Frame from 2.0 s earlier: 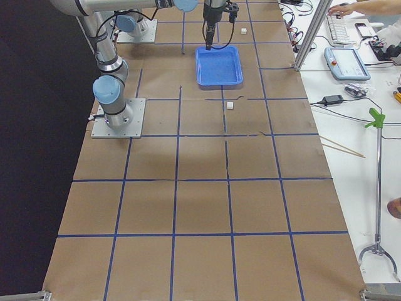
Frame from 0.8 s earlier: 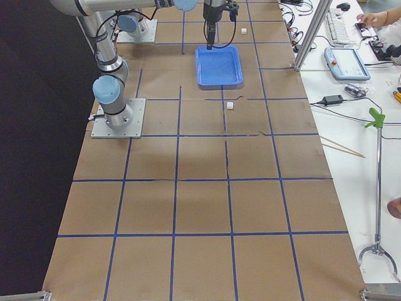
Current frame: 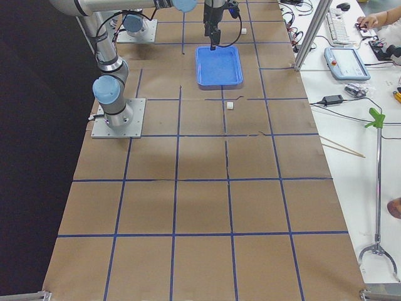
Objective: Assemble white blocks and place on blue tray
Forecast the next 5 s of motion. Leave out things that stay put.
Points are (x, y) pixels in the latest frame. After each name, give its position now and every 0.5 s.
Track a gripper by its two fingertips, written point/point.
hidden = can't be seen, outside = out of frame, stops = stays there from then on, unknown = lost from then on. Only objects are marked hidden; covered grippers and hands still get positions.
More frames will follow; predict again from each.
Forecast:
small white block: (244, 31) (244, 31) (244, 31) (244, 31) (244, 31) (244, 31) (244, 28) (243, 31) (236, 40) (227, 50) (218, 61)
robot's left gripper: outside/(231, 4) (238, 8)/(238, 15) (240, 17)/(241, 24) (242, 20)/(243, 27) (245, 24)/(246, 30) (244, 28)/(245, 33) (245, 29)/(245, 31) (245, 29)/(243, 32) (235, 42)/(231, 44) (221, 59)/(216, 59) (216, 65)/(211, 65)
robot's right gripper: (207, 38)/(213, 50) (207, 44)/(219, 57) (214, 58)/(232, 66) (224, 64)/(243, 66) (226, 75)/(245, 76) (220, 87)/(237, 88) (221, 98)/(238, 98) (223, 103)/(239, 102) (221, 105)/(237, 105) stops

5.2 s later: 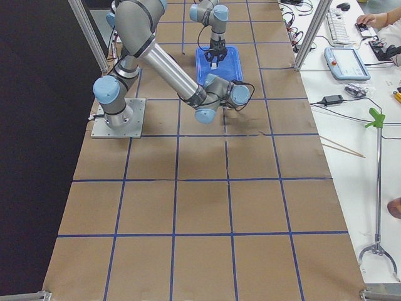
small white block: (230, 105) (232, 101) (234, 97) (236, 94) (228, 77) hidden hidden hidden hidden hidden hidden
robot's left gripper: (216, 66)/(211, 66) (218, 67)/(210, 67) (221, 60)/(207, 60) (215, 40)/(200, 41) (208, 17)/(194, 19) outside/(193, 6) outside/(197, 2) outside/(199, 1) stops
robot's right gripper: (224, 105)/(234, 105) (226, 105)/(232, 105) (229, 104)/(235, 104) (233, 93)/(239, 93) (224, 77)/(230, 77) (219, 69)/(225, 69) (214, 68)/(220, 68) stops

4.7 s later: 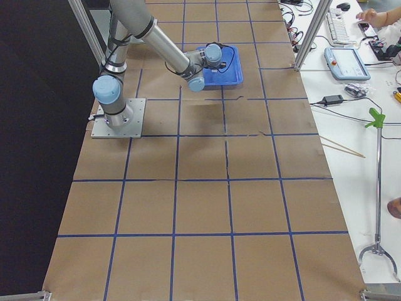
robot's right gripper: (212, 69)/(217, 69) (212, 70)/(217, 70) (212, 70)/(217, 70) (211, 70)/(217, 70) (211, 70)/(217, 70) (211, 70)/(217, 70) (210, 70)/(218, 70) (211, 65)/(225, 67) (213, 61)/(227, 66) (217, 55)/(228, 65) (216, 43)/(221, 55)

